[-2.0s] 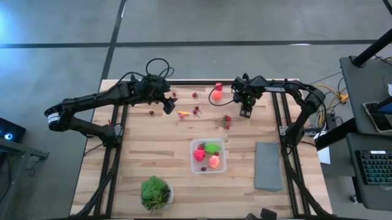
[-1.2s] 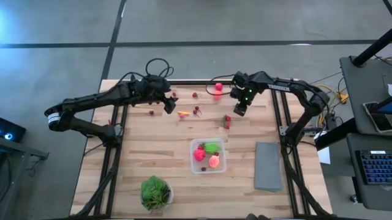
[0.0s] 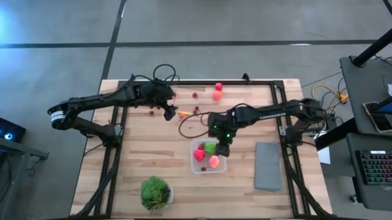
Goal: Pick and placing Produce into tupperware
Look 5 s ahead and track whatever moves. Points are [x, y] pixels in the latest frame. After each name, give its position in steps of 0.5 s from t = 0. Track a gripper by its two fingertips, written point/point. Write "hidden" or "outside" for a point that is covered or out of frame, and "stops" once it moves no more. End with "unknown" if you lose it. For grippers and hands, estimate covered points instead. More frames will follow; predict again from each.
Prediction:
robot's left gripper: [173, 98]/[178, 106] [174, 109]/[178, 118] [173, 122]/[177, 131] [174, 123]/[178, 131] [159, 105]/[166, 111] [151, 108]/[158, 114] [149, 107]/[155, 114] [150, 109]/[154, 115] [152, 110]/[154, 113] stops
robot's right gripper: [218, 154]/[218, 150] [212, 158]/[214, 150] [209, 148]/[215, 140] [218, 141]/[225, 134] [220, 118]/[228, 113] [222, 110]/[230, 106] stops

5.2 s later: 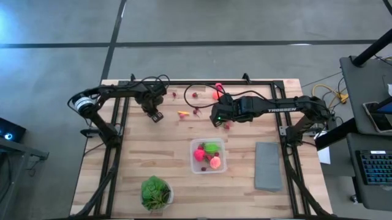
robot's left gripper: [152, 113]/[153, 114] [175, 117]/[176, 118] [191, 141]/[191, 142] [198, 150]/[198, 152] [200, 141]/[200, 149] [193, 134]/[192, 144] [181, 127]/[180, 137] [170, 122]/[170, 130] [164, 119]/[165, 126] stops
robot's right gripper: [220, 112]/[228, 107] [225, 108]/[234, 105] [235, 112]/[244, 109] [236, 121]/[244, 117] [237, 123]/[246, 118] [237, 122]/[246, 117] [231, 114]/[239, 110] [232, 95]/[240, 94] [221, 98]/[229, 96] [220, 92]/[227, 91] [216, 93]/[225, 92]

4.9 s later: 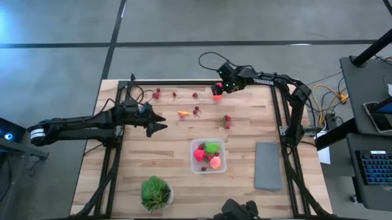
robot's right gripper: [217, 92]/[225, 91] [213, 94]/[222, 92] [214, 97]/[222, 95] [214, 98]/[221, 96] [217, 96]/[224, 93] [214, 98]/[223, 93] [212, 98]/[222, 94] [211, 100]/[221, 96] [211, 103]/[220, 98] stops

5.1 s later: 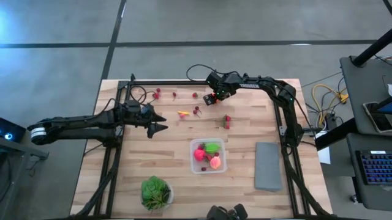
orange toy fruit: [215, 98] [213, 94] [207, 110] [210, 141] [209, 156] stops
robot's right gripper: [212, 101]/[218, 99] [211, 97]/[217, 95] [207, 118]/[211, 112] [213, 148]/[217, 140] [211, 160]/[217, 152] [207, 140]/[218, 132] [218, 114]/[230, 109] [221, 122]/[233, 117] stops

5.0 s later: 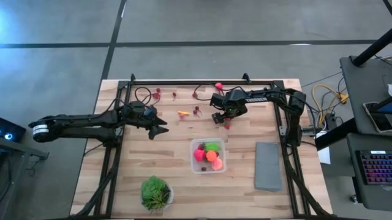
red strawberry: [227, 119] [227, 119] [227, 119] [226, 117] [225, 116] [219, 127] [210, 146] [202, 162] [201, 164] stops
robot's right gripper: [222, 121]/[232, 117] [221, 121]/[231, 117] [223, 120]/[229, 117] [224, 117]/[228, 115] [224, 118]/[228, 116] [218, 116]/[222, 115] [209, 145]/[212, 142] [207, 151]/[214, 146] [223, 130]/[232, 125] stops

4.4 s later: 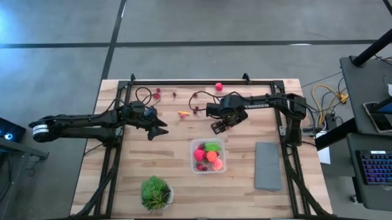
red strawberry: [227, 125] [227, 126] [228, 126] [228, 126] [227, 126] hidden hidden hidden hidden hidden [204, 147]
robot's left gripper: [167, 125]/[168, 131] [167, 125]/[168, 131] [167, 125]/[168, 131] [167, 125]/[168, 131] [167, 125]/[168, 131] [167, 125]/[168, 131] [167, 125]/[168, 131] [170, 118]/[172, 124] [179, 118]/[181, 126] [182, 113]/[186, 120] [183, 114]/[185, 119]
robot's right gripper: [225, 130]/[232, 126] [224, 129]/[232, 125] [222, 127]/[229, 123] [225, 127]/[231, 124] [223, 129]/[228, 127] [213, 126]/[218, 123] [206, 136]/[210, 133] [207, 151]/[213, 144] [206, 125]/[217, 119] [226, 107]/[238, 101] [239, 88]/[250, 80]

